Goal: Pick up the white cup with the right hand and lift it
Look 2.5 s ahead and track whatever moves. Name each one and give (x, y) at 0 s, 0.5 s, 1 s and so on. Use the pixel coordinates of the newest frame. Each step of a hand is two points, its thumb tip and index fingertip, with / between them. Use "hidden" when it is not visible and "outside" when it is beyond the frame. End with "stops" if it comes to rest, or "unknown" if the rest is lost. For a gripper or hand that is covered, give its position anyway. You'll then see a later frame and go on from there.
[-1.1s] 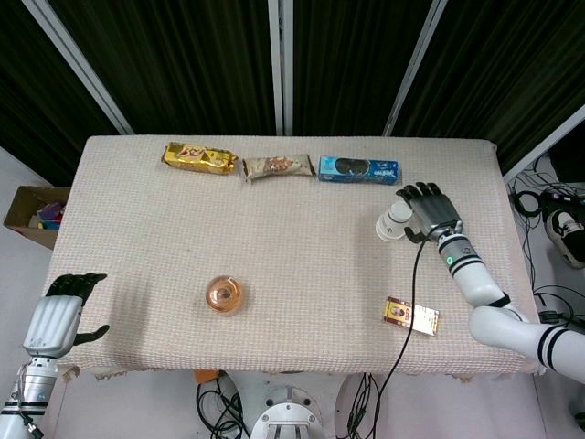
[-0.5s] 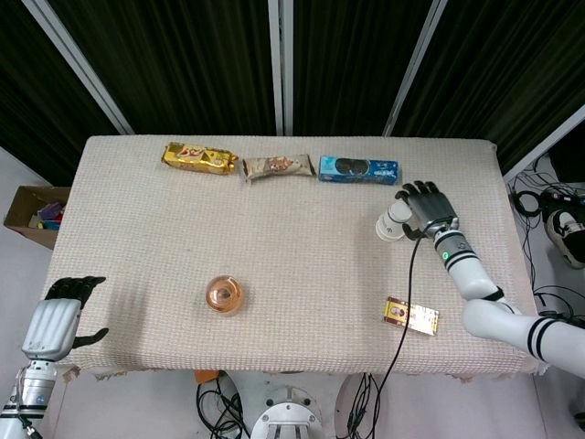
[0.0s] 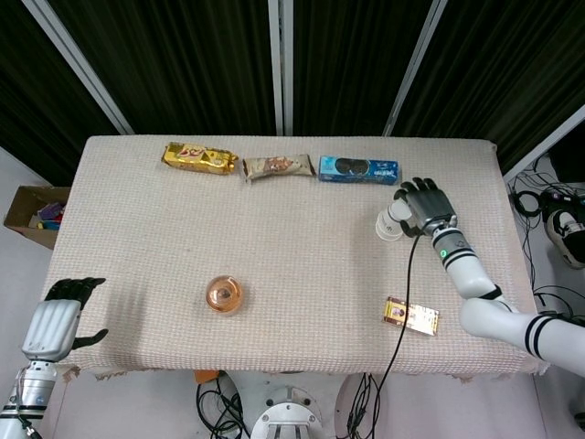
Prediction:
white paper cup: (393, 220) (385, 210) (367, 214) (362, 222) stops
left robot hand: (107, 331)/(105, 280) (107, 330)/(106, 279) (110, 332)/(108, 281) (110, 334)/(107, 284) (104, 334)/(101, 284) (87, 331)/(79, 280)
right robot hand: (402, 221)/(394, 198) (395, 218)/(385, 191) (377, 220)/(366, 194) (371, 229)/(360, 201) (388, 235)/(376, 194) (448, 248)/(444, 198)

